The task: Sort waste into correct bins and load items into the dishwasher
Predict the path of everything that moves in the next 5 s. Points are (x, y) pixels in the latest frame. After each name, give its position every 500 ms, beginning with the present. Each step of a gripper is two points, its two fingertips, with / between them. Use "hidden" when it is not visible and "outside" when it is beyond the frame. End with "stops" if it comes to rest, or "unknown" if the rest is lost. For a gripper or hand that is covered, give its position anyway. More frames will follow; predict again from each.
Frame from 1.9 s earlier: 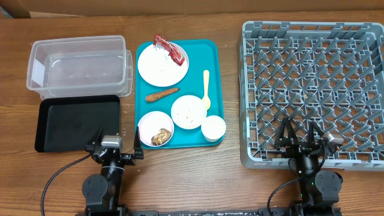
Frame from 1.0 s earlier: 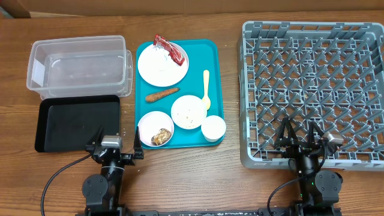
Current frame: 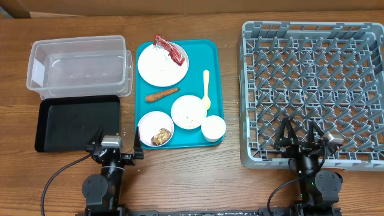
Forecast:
red wrapper: (169, 50) (169, 50) (169, 50) (169, 50) (169, 50) hidden (169, 50) (169, 50) hidden (171, 45) (135, 45)
large white plate: (163, 64) (163, 64) (163, 64) (163, 64) (163, 64) (163, 64) (163, 64) (164, 64) (169, 64) stops
robot's left gripper: (104, 126)/(137, 127) (104, 124)/(137, 126) (91, 114)/(130, 118) (92, 69)/(131, 77) (139, 53)/(171, 61) (157, 59)/(183, 64) (159, 43)/(186, 40) (155, 62)/(178, 50) (167, 63)/(172, 61) (174, 63)/(174, 63) (140, 47)/(140, 47)
robot's right gripper: (285, 118)/(311, 122) (283, 118)/(309, 120) (287, 120)/(319, 114) (293, 107)/(329, 103) (280, 88)/(313, 89) (264, 87)/(292, 88) (263, 93)/(289, 96) (263, 98)/(289, 101) stops

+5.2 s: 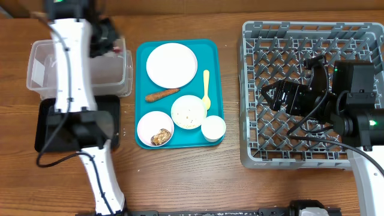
red wrapper: (112, 46) (109, 57) (107, 66) stops
pink bowl: (155, 128) (155, 128) (155, 128) (155, 128) (155, 128) (154, 128) (150, 124) (144, 117) (139, 109) (123, 110) (108, 113)
brown food scrap: (161, 137) (161, 137) (161, 137) (161, 137) (161, 137) (159, 137) (155, 132) (149, 125) (144, 117) (124, 117) (109, 118)
robot's left gripper: (108, 50)/(108, 50) (88, 74)/(114, 58) (95, 50)/(124, 37) (138, 98)/(173, 100) (158, 129)/(177, 134) (166, 133)/(171, 134) (167, 135)/(167, 135) (164, 135)/(164, 135) (161, 112)/(161, 112) (121, 106)/(121, 106) (103, 107)/(103, 107)

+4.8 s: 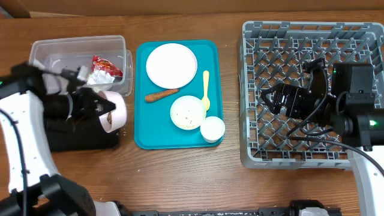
pink bowl: (112, 112) (101, 116) (103, 113) (100, 108) (119, 89) (138, 97) (146, 115) (150, 120) (152, 123) stops
brown food scrap: (109, 118) hidden (103, 124) (107, 126) (106, 127) (104, 127) (104, 127) (104, 127) (104, 127) hidden hidden
robot's left gripper: (114, 106)/(114, 106) (96, 110)/(96, 110) (95, 107)/(95, 107) (93, 104)/(93, 104) (105, 86)/(105, 86) (158, 98)/(158, 98) (160, 115)/(160, 115) (164, 123)/(166, 123) (158, 117)/(177, 120) (170, 102)/(183, 105) (176, 111)/(177, 111)

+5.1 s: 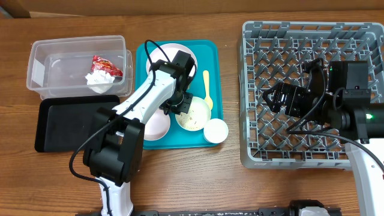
white bowl: (193, 113) (194, 112) (183, 105) (181, 103) stops
white rice: (193, 117) (193, 116) (183, 109) (180, 107) stops
robot's left gripper: (176, 111)/(177, 111) (178, 109)/(178, 109) (166, 106)/(166, 106) (156, 107)/(174, 105) (148, 79)/(171, 76) (123, 59)/(146, 53) (128, 64)/(148, 60) (166, 79)/(186, 81) (189, 99)/(205, 102) (191, 102)/(203, 105) (195, 105)/(198, 105)
robot's right gripper: (264, 98)/(292, 103) (264, 98)/(292, 103) (264, 97)/(292, 101) (246, 73)/(272, 74) (199, 81)/(217, 81) (192, 95)/(205, 95) (193, 95)/(207, 96) (251, 47)/(268, 55) (271, 52)/(289, 62) stops

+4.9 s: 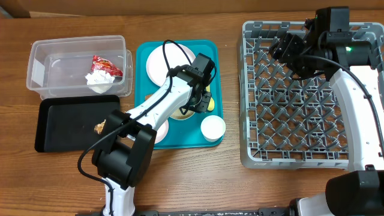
white bowl: (181, 103) (179, 102) (178, 99) (167, 87) (118, 98) (103, 111) (96, 119) (94, 116) (90, 116) (85, 112) (82, 109)
white rice: (180, 107) (179, 106) (178, 102) (167, 90) (121, 99) hidden (91, 128) (89, 134) stops
robot's left gripper: (194, 105)/(198, 106) (194, 107)/(194, 107) (191, 108)/(191, 108) (187, 88)/(187, 88) (126, 101)/(126, 101) (108, 111)/(108, 111) (97, 110)/(97, 110) (89, 107)/(89, 107) (84, 106)/(84, 106) (80, 104)/(80, 104) (76, 101)/(76, 101)
robot's right gripper: (270, 53)/(289, 64) (270, 53)/(289, 64) (270, 53)/(289, 64) (270, 54)/(289, 64) (270, 55)/(289, 65) (270, 59)/(289, 69) (270, 62)/(289, 72) (271, 63)/(291, 73) stops

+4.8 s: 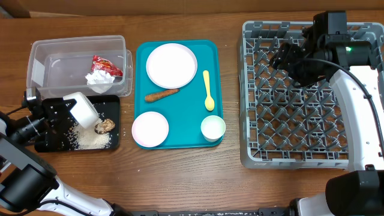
white bowl: (82, 110) (82, 108) (86, 92) (123, 77) (166, 89) (178, 103) (178, 104) (178, 104) (178, 104) (178, 104) (181, 102)
robot's left gripper: (76, 101)/(76, 101) (74, 98)/(74, 98) (80, 87)/(80, 87) (137, 63)/(137, 63) (190, 95)/(190, 95) (193, 108)/(194, 108) (187, 105)/(200, 110) (166, 69)/(182, 70) (121, 60)/(135, 55) stops
robot's right gripper: (271, 65)/(291, 74) (270, 64)/(291, 75) (267, 63)/(295, 76) (267, 63)/(295, 76) (267, 63)/(295, 76) (267, 63)/(295, 76) (267, 63)/(294, 76) (241, 63)/(269, 69) (189, 86)/(211, 84) (190, 101)/(204, 100) (198, 98)/(198, 98)

